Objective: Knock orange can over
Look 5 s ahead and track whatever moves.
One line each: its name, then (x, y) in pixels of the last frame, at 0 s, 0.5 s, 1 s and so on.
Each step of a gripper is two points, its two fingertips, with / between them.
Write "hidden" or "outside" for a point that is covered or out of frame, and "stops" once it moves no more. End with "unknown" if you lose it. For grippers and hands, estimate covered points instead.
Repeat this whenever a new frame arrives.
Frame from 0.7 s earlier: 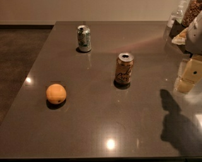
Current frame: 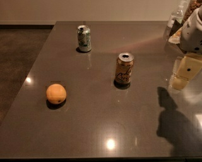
orange LaCroix can: (124, 69) (124, 69) (124, 69) (124, 69) (124, 69) (124, 69) (124, 69) (124, 67) (126, 62) (127, 64) (127, 68)
robot gripper: (173, 91)/(169, 40) (164, 89)/(165, 42) (151, 84)/(158, 42) (139, 80)/(150, 42) (132, 80)/(143, 45) (126, 81)/(136, 45) (122, 77)/(128, 49) (119, 70)/(123, 51) (119, 64)/(123, 46) (120, 66)/(122, 48) (120, 70)/(122, 53)

